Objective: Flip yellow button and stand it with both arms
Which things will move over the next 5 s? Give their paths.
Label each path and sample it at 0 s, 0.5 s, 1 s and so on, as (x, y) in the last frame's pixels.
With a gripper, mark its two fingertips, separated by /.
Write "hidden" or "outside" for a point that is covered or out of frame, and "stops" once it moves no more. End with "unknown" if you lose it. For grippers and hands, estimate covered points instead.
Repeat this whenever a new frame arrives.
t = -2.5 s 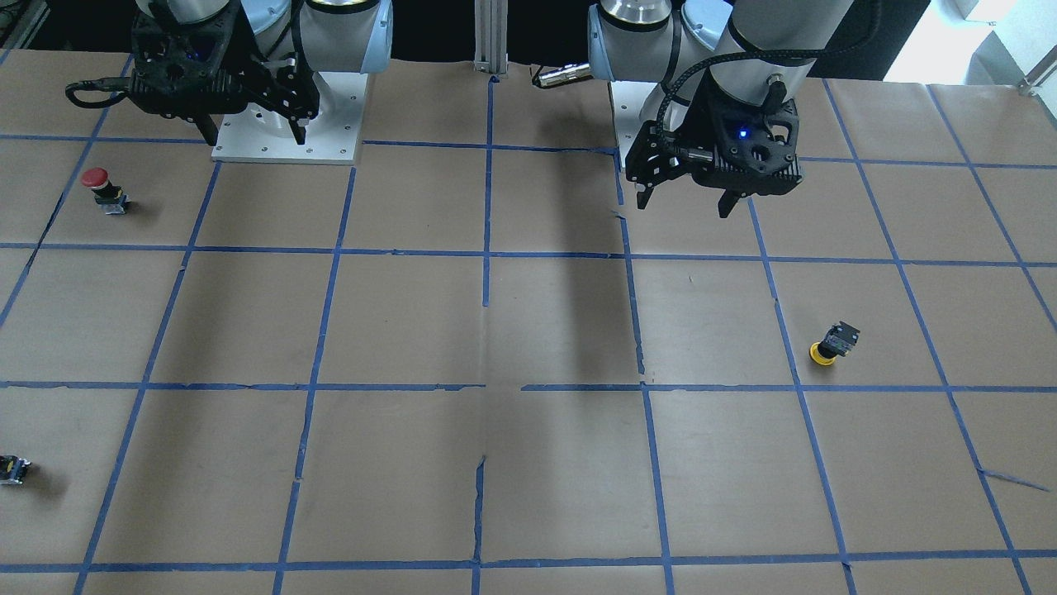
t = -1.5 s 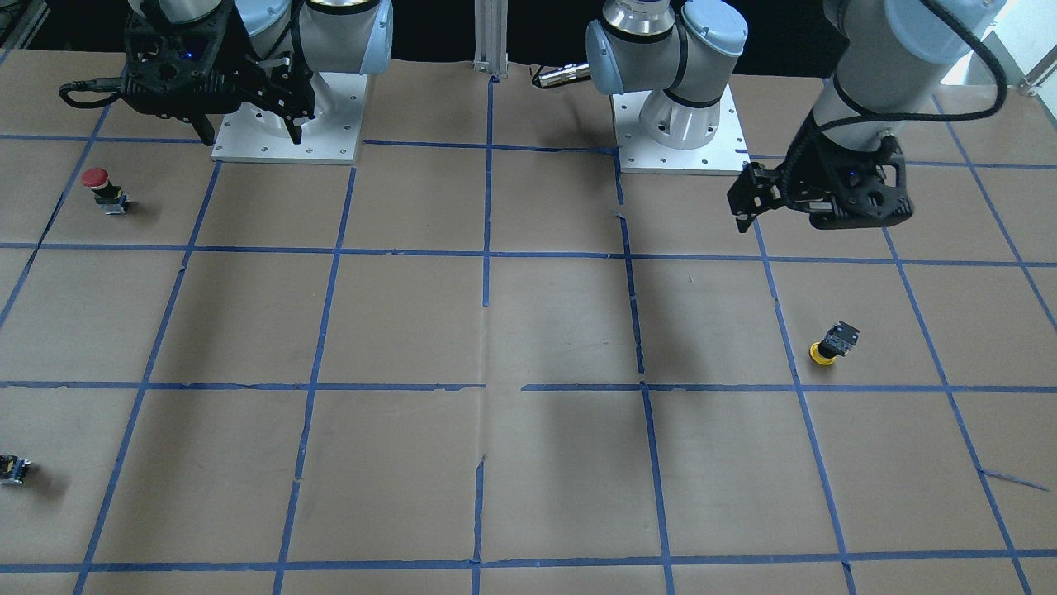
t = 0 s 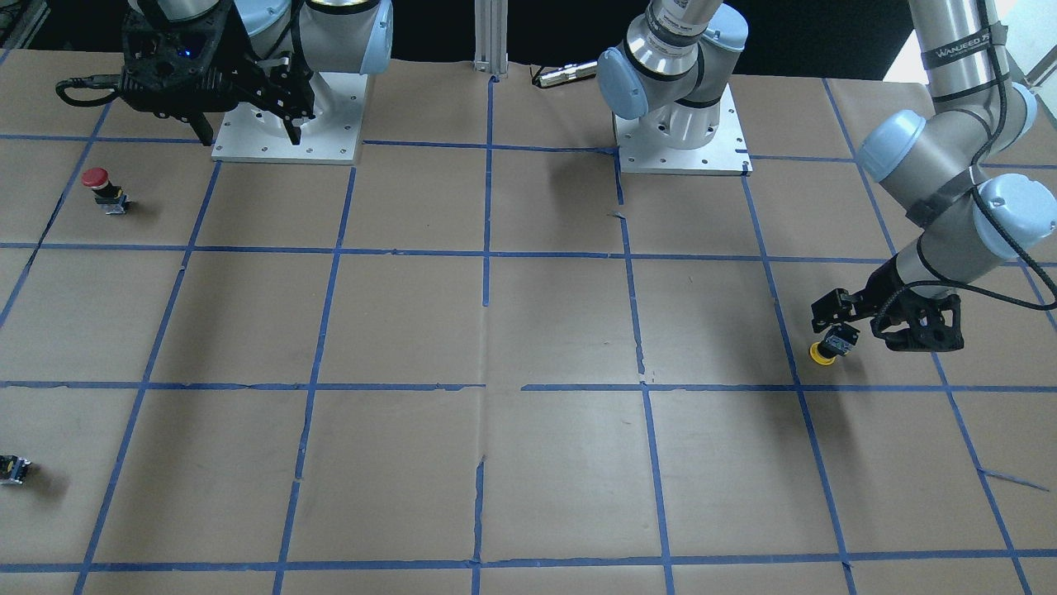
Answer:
yellow push button: (834, 344) (834, 344) (835, 345) (812, 354) (715, 367) (579, 298) (458, 230) (394, 173) (393, 166) (392, 159) (391, 157)
robot's left gripper: (871, 327)/(817, 326) (864, 335)/(811, 334) (858, 339)/(827, 339) (852, 343)/(824, 343) (743, 370)/(720, 369) (586, 320)/(573, 308) (475, 229)/(467, 205) (424, 185)/(414, 154) (421, 177)/(411, 142) stops
robot's right gripper: (294, 140)/(214, 141) (294, 140)/(213, 141) (294, 141)/(214, 141) (314, 144)/(240, 136) (361, 158)/(308, 141) (365, 165)/(339, 139) (345, 175)/(336, 147) (351, 212)/(344, 178) (352, 202)/(343, 163) (358, 188)/(349, 149) (367, 182)/(361, 161)

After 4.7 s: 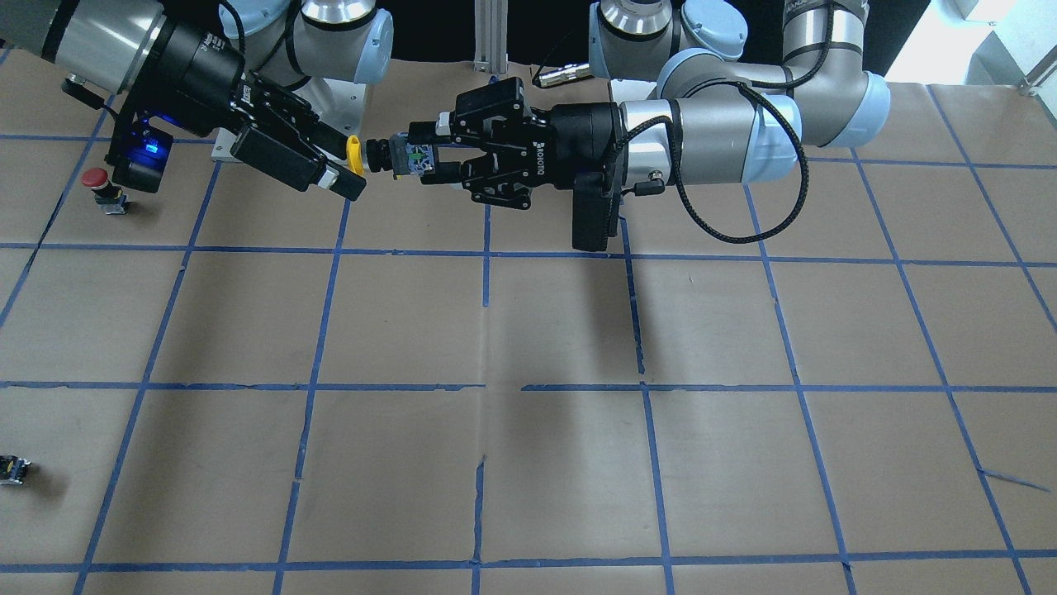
yellow push button: (391, 157) (391, 157) (390, 157) (388, 160) (341, 181) (286, 208) (217, 253) (148, 298) (104, 316) (76, 317) (48, 319)
robot's left gripper: (421, 170)/(411, 135) (421, 169)/(410, 134) (423, 175)/(411, 134) (438, 186)/(417, 118) (460, 219)/(417, 155) (522, 244)/(458, 205) (686, 259)/(614, 255) (768, 283)/(690, 276) (767, 272)/(689, 264) (773, 244)/(697, 238) (775, 239)/(700, 234)
robot's right gripper: (360, 188)/(350, 150) (368, 180)/(363, 163) (366, 181)/(362, 164) (362, 184)/(357, 168) (307, 208)/(306, 192) (264, 227)/(250, 223) (191, 266)/(164, 272) (143, 317)/(109, 329) (101, 321)/(67, 336) (54, 305)/(22, 322) (46, 313)/(17, 331)

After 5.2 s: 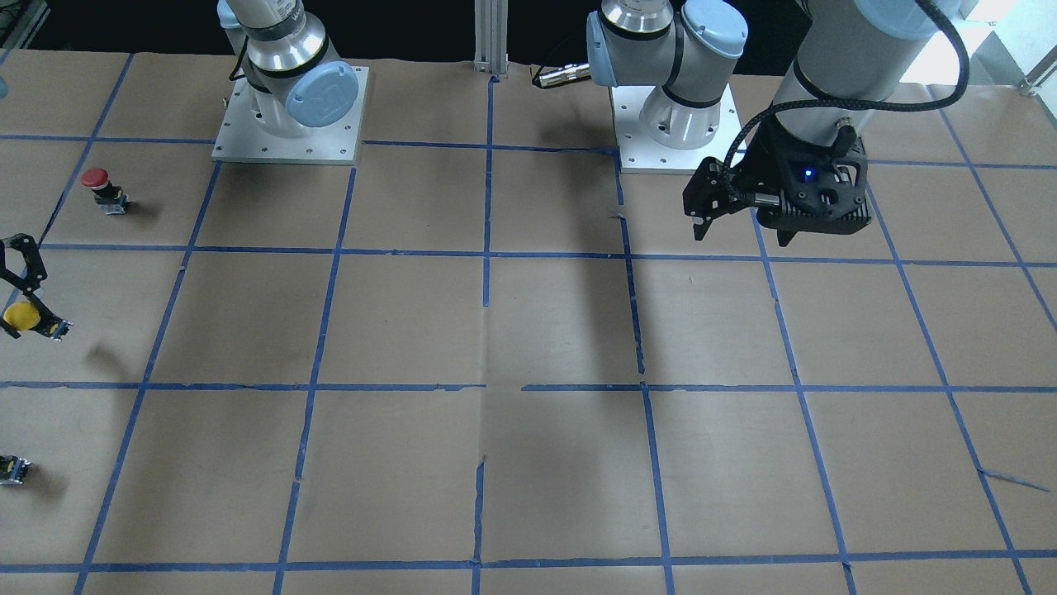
yellow push button: (36, 319) (47, 317) (57, 316) (68, 314) stops
robot's left gripper: (776, 239)/(700, 234) (776, 239)/(700, 234) (775, 239)/(700, 234) (776, 239)/(700, 234) (774, 244)/(700, 239) (774, 251)/(701, 247) (775, 257)/(702, 252) stops
robot's right gripper: (49, 317)/(21, 336) (67, 318)/(41, 337) (65, 313)/(40, 330) (67, 308)/(34, 331) (65, 295)/(6, 332) (52, 268)/outside (130, 225)/(54, 238) (266, 172)/(188, 166) (319, 154)/(242, 143) (286, 161)/(208, 147) (274, 158)/(195, 144)

